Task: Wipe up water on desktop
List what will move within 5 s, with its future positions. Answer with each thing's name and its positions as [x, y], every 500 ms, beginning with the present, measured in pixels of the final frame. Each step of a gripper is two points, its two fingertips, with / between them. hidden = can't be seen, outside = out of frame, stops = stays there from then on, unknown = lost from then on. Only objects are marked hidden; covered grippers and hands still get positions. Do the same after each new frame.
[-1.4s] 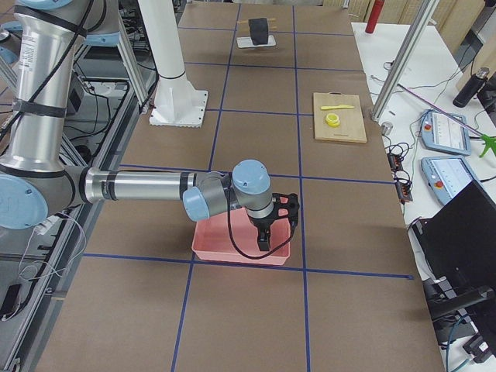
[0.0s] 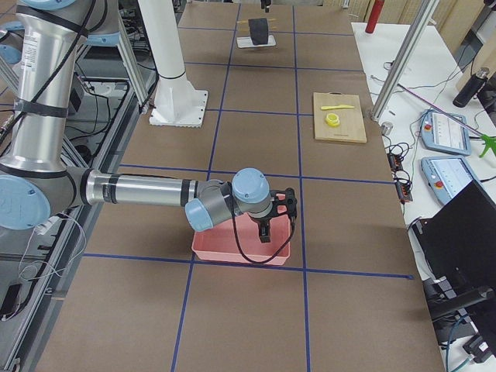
dark grey cloth: [259, 31] [259, 31] [259, 31] [259, 30] [259, 28] [263, 25] [267, 39] [268, 61] [269, 83] [267, 83] [265, 80]
robot's left gripper: [261, 14]/[265, 17] [256, 21]/[259, 24] [255, 23]/[257, 25] [255, 24]/[256, 25] [256, 23]/[256, 23] [266, 16]/[266, 16] [279, 29]/[279, 29] [276, 61]/[277, 61] [270, 74]/[270, 74] stops
robot's right gripper: [265, 209]/[267, 235] [262, 212]/[264, 237] [262, 212]/[264, 238] [263, 213]/[265, 238] [264, 212]/[266, 238] [275, 194]/[277, 218] [283, 132]/[286, 154] [269, 87]/[273, 104] [259, 71]/[264, 86] [260, 72]/[264, 83] [260, 77]/[260, 78]

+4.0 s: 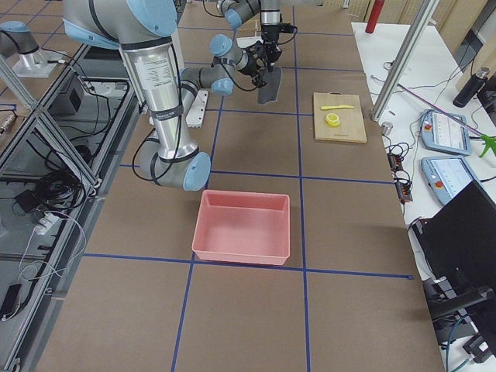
dark grey cloth: [269, 84] [267, 82] [265, 80] [252, 95] [247, 104] [246, 107] [245, 110] [245, 123] [246, 145] [248, 150] [251, 129]
robot's left gripper: [269, 74]/[270, 74] [267, 73]/[268, 73] [267, 72]/[268, 72] [283, 51]/[293, 51] [292, 45]/[303, 46] [298, 39]/[309, 40] [302, 27]/[312, 28] [303, 22]/[314, 23] [304, 18]/[314, 18] stops
robot's right gripper: [259, 70]/[265, 85] [259, 73]/[264, 82] [260, 76]/[260, 78] [251, 86]/[251, 87] [241, 125]/[241, 126] [236, 163]/[236, 164] [241, 124]/[241, 125] [247, 110]/[246, 111] [246, 148]/[246, 149] [247, 141]/[247, 142] [250, 107]/[250, 108]

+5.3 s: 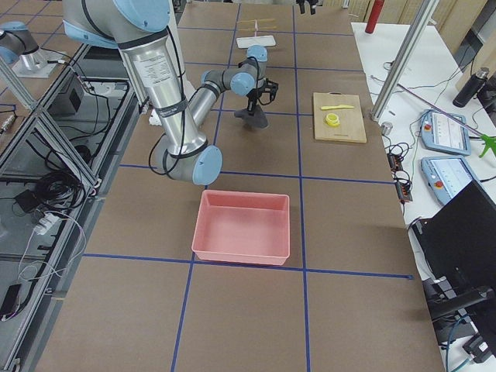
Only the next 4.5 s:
dark grey cloth: [253, 116] [255, 151] [255, 184] [252, 214] [249, 241] stops
robot's left gripper: [302, 17]/[311, 18] [302, 15]/[312, 16] [303, 13]/[312, 14] [303, 2]/[308, 6] outside outside outside/[275, 0] outside/[274, 0] outside outside
robot's right gripper: [251, 117]/[251, 118] [253, 144]/[252, 145] [255, 182]/[255, 184] [249, 210]/[250, 218] [252, 201]/[253, 225] [258, 206]/[258, 231] [260, 206]/[259, 231] [265, 203]/[265, 227] [270, 194]/[272, 219] [271, 191]/[273, 215]

